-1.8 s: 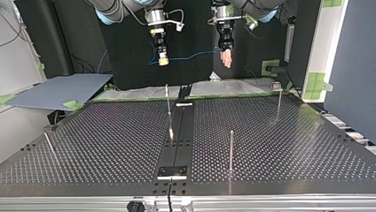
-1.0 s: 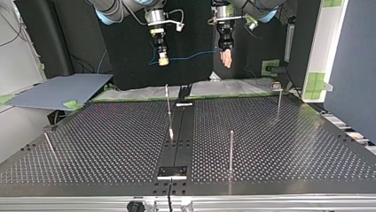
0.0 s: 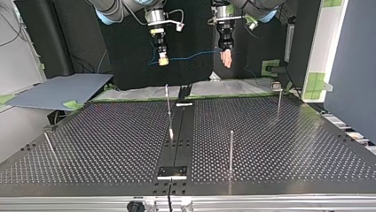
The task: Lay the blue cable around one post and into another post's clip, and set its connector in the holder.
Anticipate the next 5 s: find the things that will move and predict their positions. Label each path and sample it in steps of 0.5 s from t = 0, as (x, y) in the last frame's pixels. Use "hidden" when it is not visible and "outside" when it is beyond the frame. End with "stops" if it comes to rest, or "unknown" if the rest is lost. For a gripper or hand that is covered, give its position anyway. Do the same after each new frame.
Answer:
blue cable: (199, 54) (199, 54) (199, 54) (199, 54) (198, 53) (198, 51) (197, 48) (196, 49) (196, 51) (197, 66) (198, 81)
robot's left gripper: (226, 57) (226, 57) (226, 57) (226, 57) (226, 57) (226, 57) (225, 48) (225, 44) (221, 47) (221, 63) (224, 79)
robot's right gripper: (164, 61) (164, 61) (164, 61) (164, 61) (163, 61) (163, 61) (162, 56) (162, 55) (162, 60) (160, 77) (152, 93)

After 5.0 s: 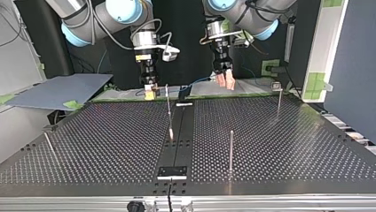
blue cable: (198, 81) (200, 98) (206, 114) (215, 126) (219, 139) (208, 149) (205, 143) (202, 138) (199, 137) (196, 138) (196, 136)
robot's left gripper: (224, 79) (243, 103) (269, 127) (301, 153) (305, 170) (278, 175) (263, 146) (253, 131) (253, 133) (249, 141) (247, 139)
robot's right gripper: (152, 93) (141, 108) (146, 116) (151, 125) (149, 133) (129, 153) (124, 151) (122, 139) (111, 132) (101, 129) (104, 120)

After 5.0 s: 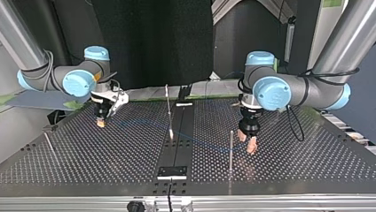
blue cable: (196, 136) (196, 133) (196, 128) (196, 122) (197, 117) (199, 114) stops
robot's right gripper: (104, 120) (107, 111) (112, 96) (119, 78) (121, 68) (123, 63) (127, 64) (127, 72) (124, 80) (121, 87) (121, 87)

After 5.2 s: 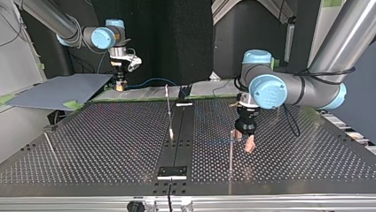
robot's left gripper: (244, 138) (244, 141) (246, 138) (254, 138) (254, 137) (251, 130) (253, 126) (255, 122) (271, 126) (271, 133) (270, 143)

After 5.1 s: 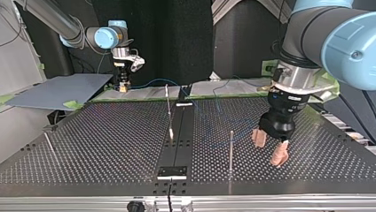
robot's left gripper: (270, 143) (268, 142) (267, 141) (267, 141) (266, 141) (259, 129) (244, 114) (217, 101) (200, 85) (191, 64) (193, 46)
robot's right gripper: (125, 88) (125, 88) (126, 87) (127, 88) (127, 87) (127, 87) (128, 87) (131, 86) (131, 86) (130, 85) (140, 80)

